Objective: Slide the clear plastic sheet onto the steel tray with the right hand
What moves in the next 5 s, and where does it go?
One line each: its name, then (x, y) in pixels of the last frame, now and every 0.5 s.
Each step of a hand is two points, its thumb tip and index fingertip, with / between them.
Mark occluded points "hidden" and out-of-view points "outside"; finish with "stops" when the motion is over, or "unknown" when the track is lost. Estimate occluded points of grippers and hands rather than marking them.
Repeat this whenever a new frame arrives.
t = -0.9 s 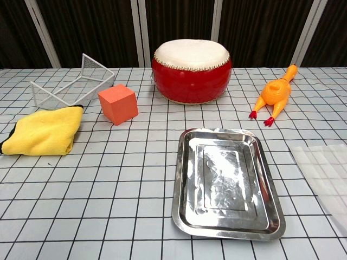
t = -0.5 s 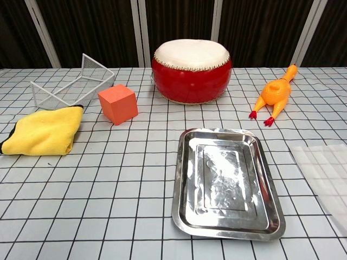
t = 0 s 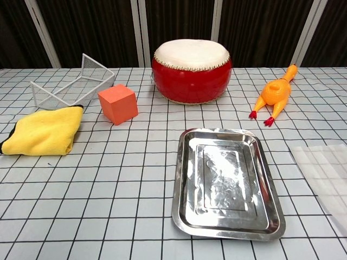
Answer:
translucent plastic sheet: (343, 184) (343, 184) (343, 184) (342, 182) (336, 175) (321, 163) (288, 144) (259, 155) (246, 162) (224, 173) (211, 180)
right robot hand: outside outside outside outside outside outside (331, 129)/(340, 125) (307, 164)/(314, 159) (291, 176)/(299, 173) (279, 178)/(268, 158) (285, 178)/(259, 142)

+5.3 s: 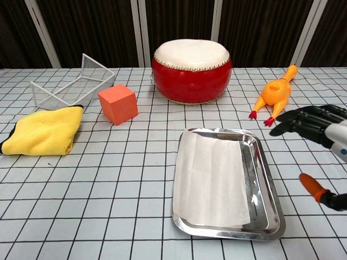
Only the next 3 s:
translucent plastic sheet: (210, 179) (210, 179) (210, 179) (210, 179) (213, 179) (219, 180) (221, 181)
right robot hand: (301, 175)/(271, 134) (317, 172)/(271, 164) (278, 181)/(244, 179) (254, 185)/(225, 184) (249, 191)/(224, 190) (256, 192)/(231, 191) (258, 194)/(233, 193)

